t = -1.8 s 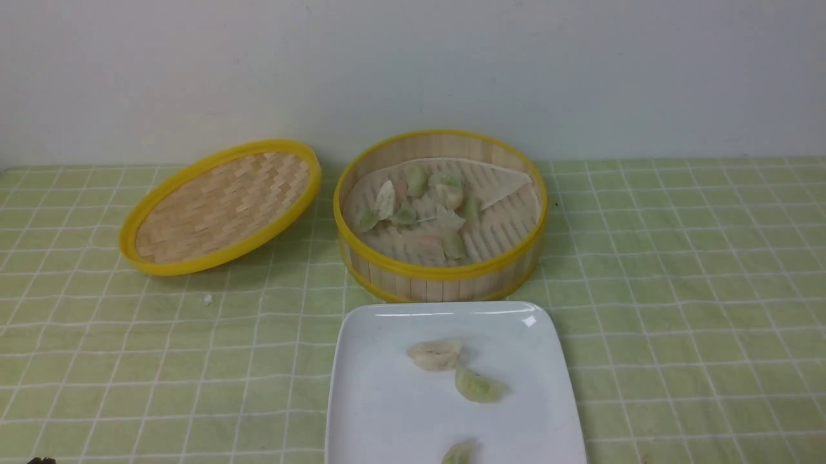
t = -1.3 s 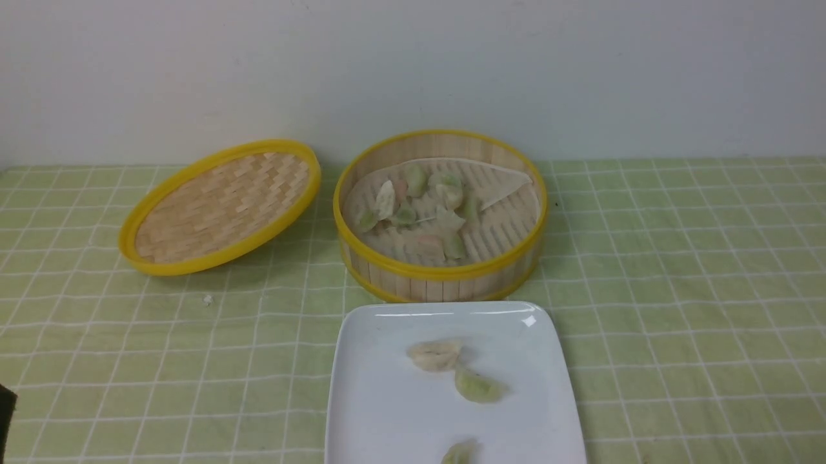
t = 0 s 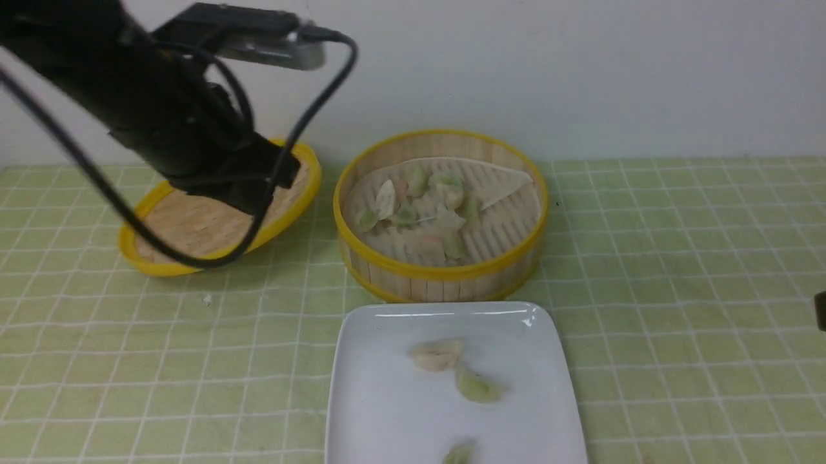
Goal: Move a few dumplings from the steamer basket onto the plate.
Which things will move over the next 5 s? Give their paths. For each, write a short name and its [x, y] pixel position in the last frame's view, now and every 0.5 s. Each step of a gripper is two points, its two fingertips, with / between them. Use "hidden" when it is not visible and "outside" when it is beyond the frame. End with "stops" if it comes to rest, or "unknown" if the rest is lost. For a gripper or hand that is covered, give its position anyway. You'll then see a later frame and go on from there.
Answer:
green dumpling: [366, 220] [364, 220] [362, 220] [356, 221] hidden [383, 401] [391, 418] stops
robot's left gripper: [258, 210]/[258, 210] [364, 158]/[366, 158] [349, 204]/[379, 221] [357, 222]/[370, 231] [405, 154]/[422, 161] [389, 386]/[406, 398] [382, 337]/[399, 349] [266, 206]/[266, 206] [114, 216]/[114, 216] [71, 199]/[71, 199] [64, 204]/[64, 204]
robot's right gripper: outside [823, 311]/[823, 311] [823, 311]/[823, 311] [825, 320]/[825, 320] [825, 326]/[825, 326] [824, 314]/[824, 314] [671, 176]/[671, 175] [489, 197]/[498, 195] [427, 228]/[457, 219] [438, 209]/[462, 203] [441, 241]/[469, 234]

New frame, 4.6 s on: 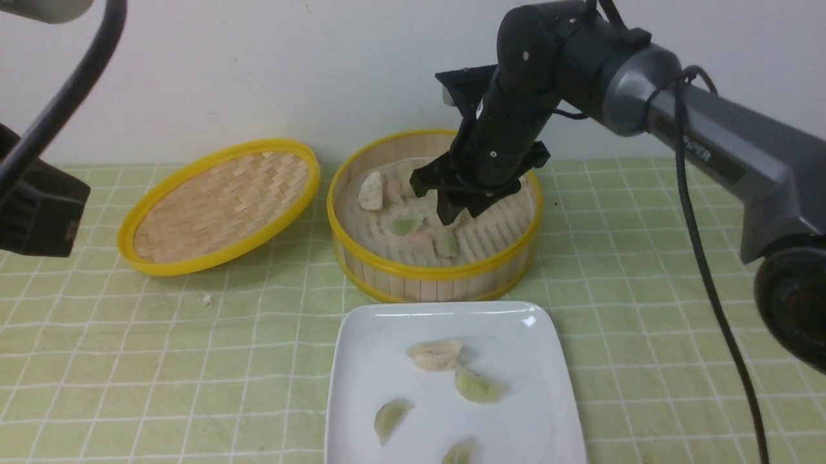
green dumpling: [447, 244] [450, 244] hidden hidden [511, 346] [497, 353] [493, 358] stops
green dumpling: hidden hidden hidden hidden [465, 205] [465, 204] [465, 202] hidden [456, 193] [512, 110] [529, 412]
robot's left gripper: [68, 198]/[68, 198] [67, 205]/[67, 205] [81, 214]/[81, 214] [79, 214]/[79, 214] [80, 214]/[80, 214] [80, 214]/[80, 214] [80, 214]/[80, 214] [66, 207]/[66, 207] [65, 206]/[65, 206] [61, 205]/[61, 205] [67, 213]/[67, 213]
robot's right gripper: [443, 216]/[467, 210] [439, 240]/[467, 233] [455, 251]/[464, 247] [489, 192]/[501, 188] [501, 343]/[514, 338] [481, 206]/[521, 194] [468, 198]/[496, 188] [452, 207]/[479, 200] [466, 199]/[478, 196] [495, 99]/[510, 96] [511, 398]/[526, 390]

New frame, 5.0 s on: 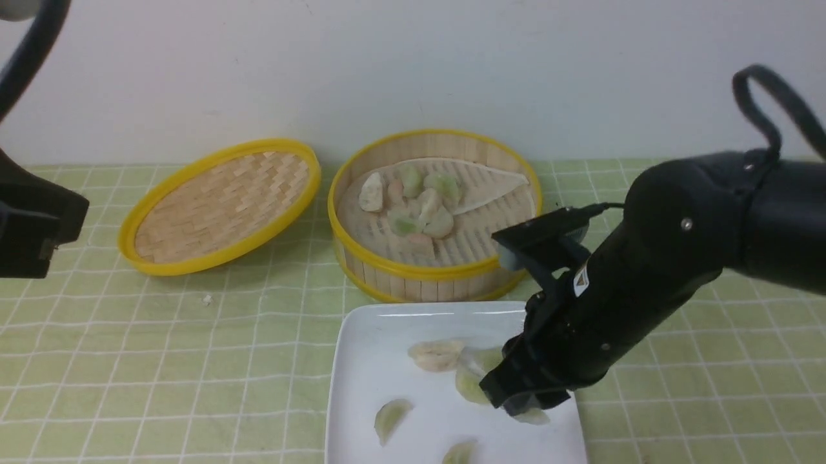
robot's left gripper: [67, 213]/[67, 213] [72, 216]/[72, 216] [88, 205]/[88, 205] [129, 140]/[129, 140] outside outside outside outside stops
robot's right gripper: [511, 398]/[526, 390] [498, 396]/[536, 374] outside outside outside outside outside outside outside outside outside

